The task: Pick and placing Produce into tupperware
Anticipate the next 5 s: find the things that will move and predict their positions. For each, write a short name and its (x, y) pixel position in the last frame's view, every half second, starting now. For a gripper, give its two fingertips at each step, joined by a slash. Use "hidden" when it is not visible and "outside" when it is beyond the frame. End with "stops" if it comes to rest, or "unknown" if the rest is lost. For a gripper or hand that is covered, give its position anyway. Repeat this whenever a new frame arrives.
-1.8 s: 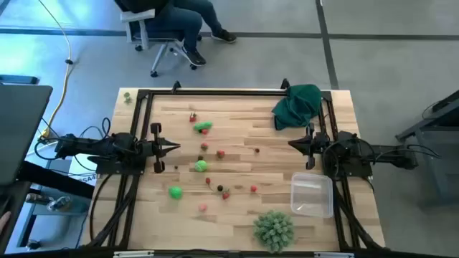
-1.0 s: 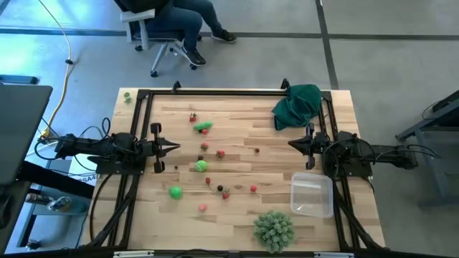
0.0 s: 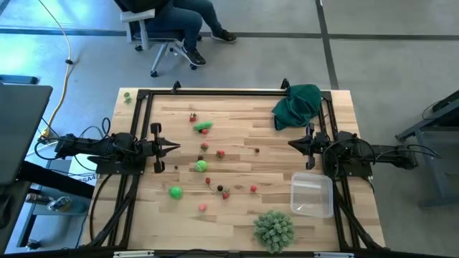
clear plastic container: (312, 195) (312, 195) (312, 195) (312, 195) (312, 195) (312, 195) (312, 195) (312, 195) (312, 195) (312, 195) (310, 184)
robot's left gripper: (181, 146)/(181, 147) (181, 146)/(181, 147) (181, 146)/(181, 147) (181, 146)/(181, 147) (180, 146)/(181, 147) (167, 138)/(168, 139) (182, 135)/(182, 136) (184, 138)/(184, 138) (186, 140)/(186, 141) stops
robot's right gripper: (288, 143)/(288, 143) (288, 143)/(288, 143) (288, 143)/(288, 143) (288, 143)/(288, 143) (288, 143)/(288, 143) (299, 134)/(299, 134) (297, 134)/(297, 134) (296, 164)/(296, 164) (299, 181)/(299, 181) (304, 186)/(304, 186) (299, 175)/(299, 175)

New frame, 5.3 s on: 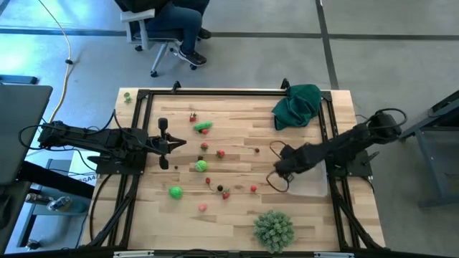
clear plastic container: (308, 176) (293, 152) (285, 141) (271, 139) (257, 136) (245, 143) (245, 143) (245, 142) stops
dark red cherry: (257, 150) (257, 150) (257, 150) (255, 154) (252, 157) (256, 163) stops
robot's right gripper: (294, 163)/(294, 163) (280, 141)/(280, 141) (270, 130)/(270, 130) (251, 123)/(251, 123) (237, 135)/(237, 135) (232, 153)/(232, 153) (237, 136)/(237, 136) (237, 125)/(237, 125) (232, 128)/(232, 128) (237, 127)/(237, 127) (257, 130)/(257, 130)

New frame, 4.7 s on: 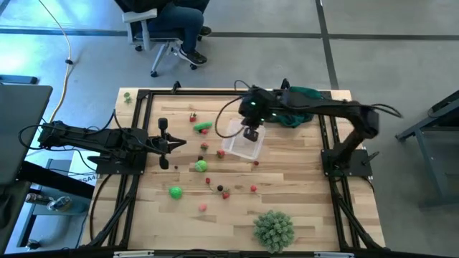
robot's left gripper: (187, 142)/(187, 143) (186, 142)/(186, 143) (179, 137)/(179, 138) (174, 139)/(174, 139) (173, 129)/(173, 129) stops
robot's right gripper: (242, 125)/(242, 125) (262, 144)/(262, 144) (268, 155)/(268, 155) (269, 160)/(269, 160) (266, 164)/(266, 164) (265, 163)/(265, 161) (260, 167)/(261, 163) (260, 164)/(262, 159) (255, 167)/(256, 162) stops

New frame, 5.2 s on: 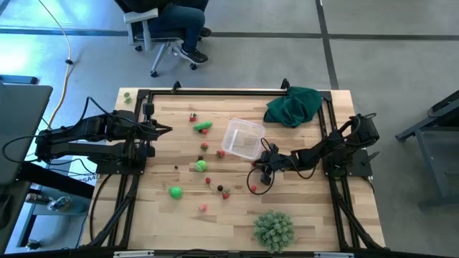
dark red cherry: (254, 164) (251, 171) (251, 150) (243, 132) hidden hidden hidden (245, 141) stops
robot's right gripper: (253, 166)/(254, 164) (251, 173)/(251, 171) (251, 153)/(251, 150) (244, 134)/(244, 132) (242, 139)/(242, 137) (243, 141)/(243, 139) (243, 142)/(244, 138) (247, 136)/(247, 131) (262, 144)/(263, 140) (266, 165)/(267, 162) (267, 173)/(267, 168)

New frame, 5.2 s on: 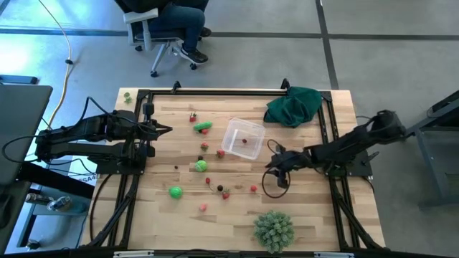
robot's right gripper: (265, 173)/(265, 168) (264, 165)/(265, 161) (261, 177)/(261, 172) (258, 182)/(256, 175) (256, 192)/(252, 184) stops

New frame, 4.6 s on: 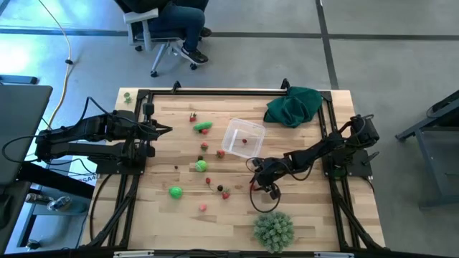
small red strawberry: (253, 188) (253, 188) (253, 188) (253, 188) (247, 177) (241, 162) (240, 136) (243, 125) hidden hidden hidden
robot's right gripper: (254, 191)/(250, 184) (254, 191)/(250, 184) (255, 192)/(251, 187) (254, 192)/(251, 187) (250, 188)/(248, 184) (240, 166)/(239, 160) (240, 128)/(241, 122) (241, 131)/(243, 127) (239, 137)/(241, 133) stops

